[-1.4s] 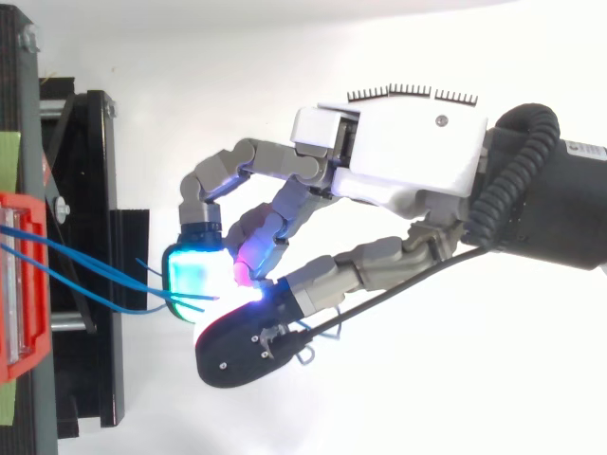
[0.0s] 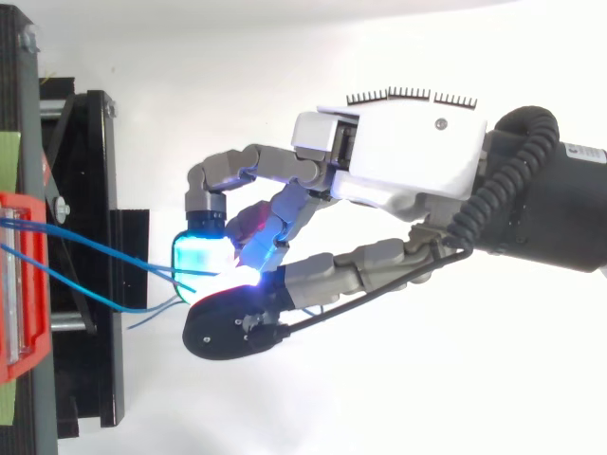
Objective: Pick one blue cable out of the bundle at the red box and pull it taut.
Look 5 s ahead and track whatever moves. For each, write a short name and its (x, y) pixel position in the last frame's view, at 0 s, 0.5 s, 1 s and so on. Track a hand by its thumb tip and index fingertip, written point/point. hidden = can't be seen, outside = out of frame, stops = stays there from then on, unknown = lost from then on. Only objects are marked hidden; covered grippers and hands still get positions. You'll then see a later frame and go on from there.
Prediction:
blue cable: (159, 268) (157, 278) (159, 279) (166, 283) (171, 284) (188, 298) (195, 299) (201, 299) (216, 282) (243, 237) (247, 234)
robot hand: (188, 328)/(204, 301) (191, 341)/(204, 302) (187, 336)/(201, 302) (178, 319)/(191, 303) (177, 319)/(205, 306) (185, 337)/(209, 315) (185, 337)/(209, 315) (190, 338)/(219, 315) (211, 320)/(243, 297) (258, 275)/(289, 250) (276, 269)/(298, 248)

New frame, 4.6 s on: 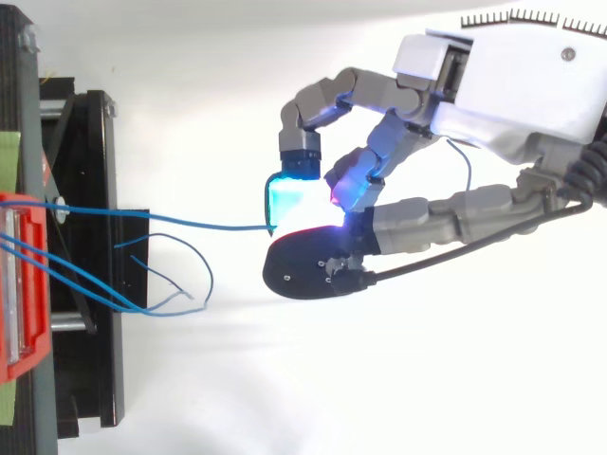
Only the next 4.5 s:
blue cable: (249, 228) (247, 235) (214, 320) (212, 335) (209, 349) (207, 361) stops
robot hand: (267, 266)/(298, 241) (278, 270)/(298, 250) (242, 365)/(249, 337) (241, 381)/(248, 352) (240, 397)/(246, 367) (239, 410)/(245, 379) stops

